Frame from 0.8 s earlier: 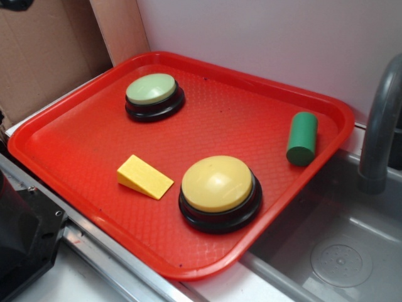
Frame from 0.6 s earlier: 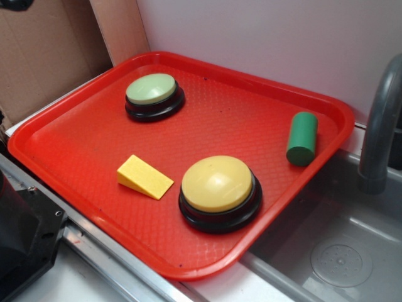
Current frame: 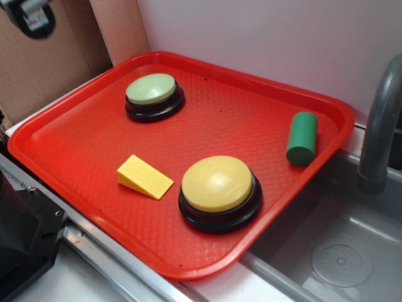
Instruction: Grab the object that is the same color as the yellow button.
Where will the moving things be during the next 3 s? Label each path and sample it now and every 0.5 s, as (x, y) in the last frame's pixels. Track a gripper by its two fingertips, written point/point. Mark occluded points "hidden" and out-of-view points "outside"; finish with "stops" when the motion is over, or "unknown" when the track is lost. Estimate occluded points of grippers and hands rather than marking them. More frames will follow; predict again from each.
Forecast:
yellow wedge block: (143, 177) (143, 177) (143, 177) (143, 177) (143, 178) (138, 140) (131, 76)
robot's right gripper: (30, 15)/(50, 35) (113, 67)/(101, 102) (146, 120)/(110, 150) (158, 153)/(121, 183) (159, 171)/(132, 196) (151, 156)/(131, 181) (133, 84)/(133, 105)

